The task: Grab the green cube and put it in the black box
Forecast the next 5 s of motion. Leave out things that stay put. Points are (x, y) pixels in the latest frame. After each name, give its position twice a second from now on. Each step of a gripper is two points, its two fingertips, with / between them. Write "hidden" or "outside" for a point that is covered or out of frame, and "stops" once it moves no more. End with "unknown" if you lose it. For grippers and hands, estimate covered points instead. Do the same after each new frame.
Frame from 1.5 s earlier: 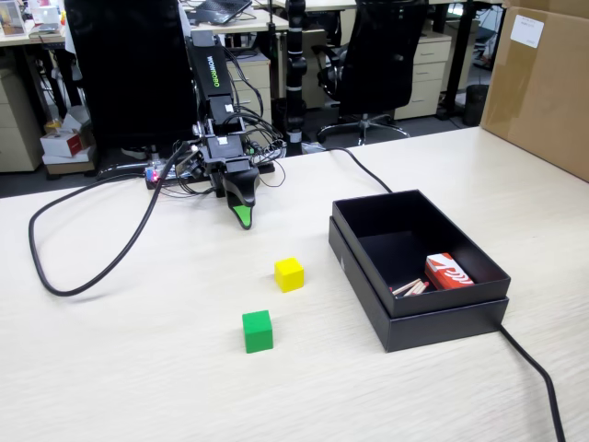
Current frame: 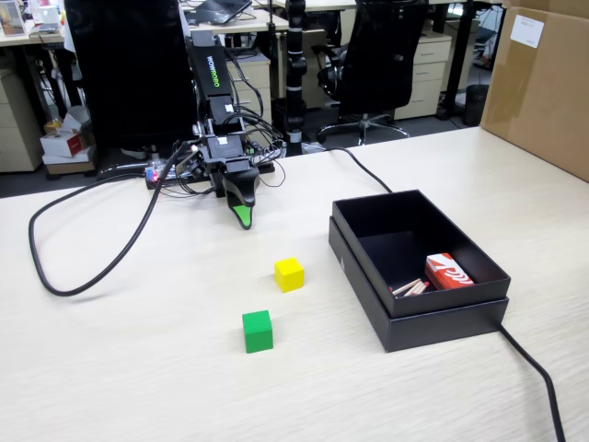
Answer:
green cube: (258, 331) (258, 331) (258, 331) (258, 331) (258, 331) (258, 331) (258, 331) (258, 331) (260, 316) (292, 249) (384, 185)
black robot gripper: (247, 228)/(250, 206) (247, 228)/(250, 207) (247, 228)/(250, 208) (248, 224)/(253, 207) (251, 214)/(258, 206) (256, 243)/(263, 244) (255, 304)/(258, 319) (256, 326)/(258, 346) (258, 317)/(260, 334) (286, 256)/(295, 265) (373, 199)/(396, 195)

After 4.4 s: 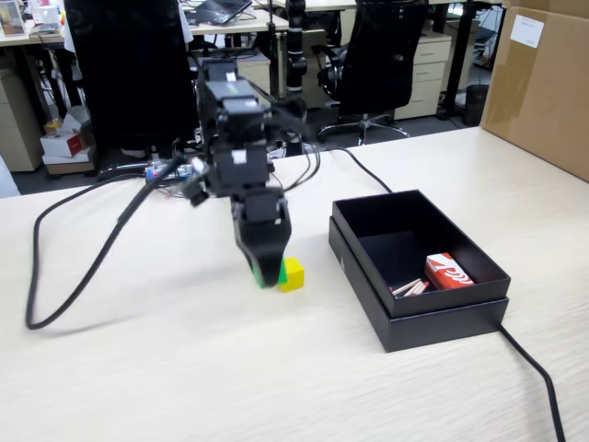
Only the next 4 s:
green cube: (269, 268) (384, 172) (387, 236) (384, 248) stops
black robot gripper: (265, 274)/(271, 285) (371, 187)/(394, 183) (382, 249)/(402, 243) (375, 242)/(405, 238) (356, 197)/(386, 181) (297, 204)/(313, 190) (238, 211)/(240, 198) (239, 230)/(240, 207) (237, 232)/(238, 204)

